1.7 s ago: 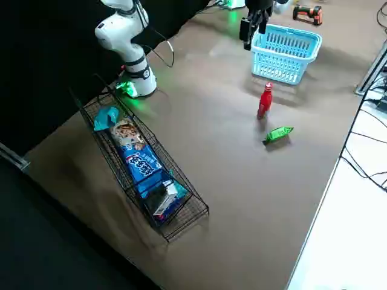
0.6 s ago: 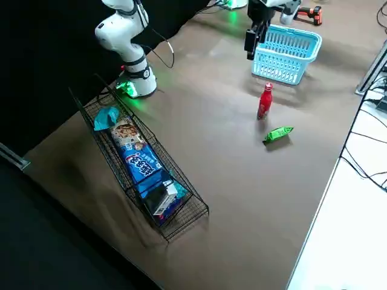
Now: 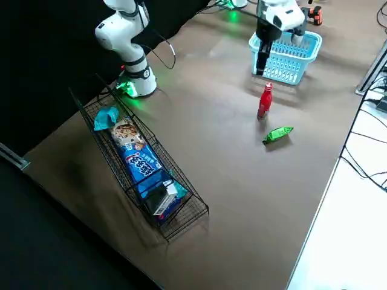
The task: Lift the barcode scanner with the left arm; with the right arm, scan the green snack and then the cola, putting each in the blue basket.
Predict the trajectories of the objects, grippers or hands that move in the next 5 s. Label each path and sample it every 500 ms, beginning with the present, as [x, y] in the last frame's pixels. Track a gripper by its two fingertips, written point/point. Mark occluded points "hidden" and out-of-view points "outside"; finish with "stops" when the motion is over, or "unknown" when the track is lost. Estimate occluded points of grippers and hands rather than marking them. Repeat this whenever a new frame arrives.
green snack packet: [278, 134] [278, 134] [278, 134] [278, 134] [278, 134] [279, 135] [279, 136] [281, 123] [284, 96] [287, 69] [294, 38]
black and orange barcode scanner: [309, 14] [309, 14] [309, 14] [309, 14] [310, 14] [312, 12] [314, 10] [315, 8] hidden hidden hidden
left gripper: [259, 74]/[264, 58] [268, 101]/[271, 85] [276, 127]/[277, 112] [279, 134]/[277, 121] [280, 137]/[277, 126] [281, 137]/[278, 129] [282, 138]/[279, 131] [284, 126]/[282, 121] [288, 99]/[286, 94] [292, 73]/[290, 68] [299, 41]/[297, 36]
right gripper: [310, 4]/[311, 0] [307, 8]/[309, 4] [305, 13]/[308, 7] [305, 14]/[308, 9] [307, 14]/[308, 9] [309, 11]/[311, 7] [311, 9]/[313, 5] [312, 8]/[314, 4] outside outside outside

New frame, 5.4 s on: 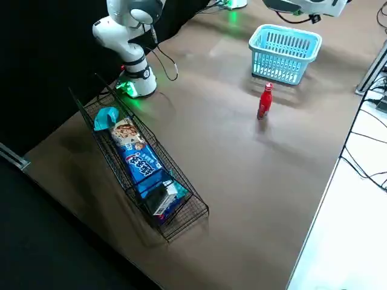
left gripper: [306, 12]/[305, 7] outside outside outside outside outside outside outside outside [317, 5]/[315, 1] [315, 7]/[313, 2]

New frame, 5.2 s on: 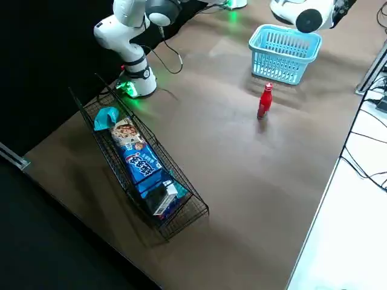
left gripper: [314, 7]/[311, 3] [313, 7]/[311, 3] [308, 23]/[305, 18] [302, 39]/[300, 35] [295, 51]/[297, 45] [288, 59]/[297, 51] [284, 66]/[291, 58] [281, 74]/[285, 65] [277, 81]/[279, 72] [268, 85]/[272, 77] [262, 89]/[267, 81]

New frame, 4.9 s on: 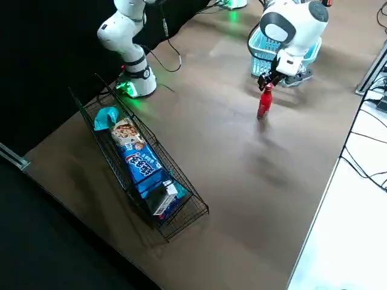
red cola bottle: [265, 101] [264, 102] [264, 102] [270, 92] [276, 76] [283, 48] [289, 25] [291, 18] [294, 11] stops
black and orange barcode scanner: [323, 1] [323, 1] [323, 1] hidden hidden hidden hidden hidden hidden hidden [301, 2]
left gripper: [261, 89]/[267, 81] [263, 90]/[267, 84] [266, 89]/[268, 85] [270, 80]/[272, 76] [275, 66]/[277, 62] [282, 38]/[284, 35] [287, 16]/[290, 13] [290, 9]/[293, 7] [293, 2]/[296, 1] stops

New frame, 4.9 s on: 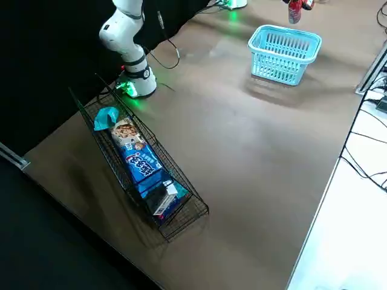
red cola bottle: [295, 10] [295, 12] [295, 13] [293, 18] [286, 30] [279, 39] [272, 41] [269, 49] [267, 54] stops
black and orange barcode scanner: [301, 2] [301, 2] [301, 3] [306, 3] [321, 1] [331, 1] [324, 8] [320, 17] [317, 23] stops
left gripper: [294, 1]/[297, 0] [294, 3]/[297, 1] [294, 4]/[297, 2] [292, 9]/[295, 6] [286, 18]/[289, 15] [279, 26]/[282, 23] [272, 28]/[275, 25] [269, 37]/[272, 34] [268, 43]/[271, 40] [270, 40]/[273, 34] [270, 38]/[275, 28]
right gripper: outside outside outside outside outside outside [321, 6]/[323, 2] [317, 15]/[319, 11] [316, 20]/[318, 15] [323, 14]/[326, 8] [329, 10]/[331, 2]

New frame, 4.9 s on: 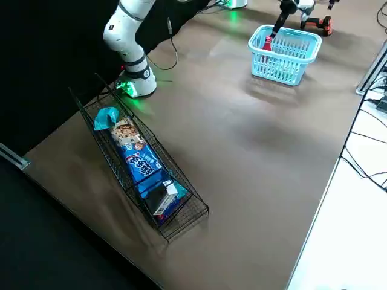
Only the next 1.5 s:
left gripper: [272, 38]/[275, 30] [267, 36]/[273, 25] [262, 34]/[271, 21] [257, 32]/[268, 16]

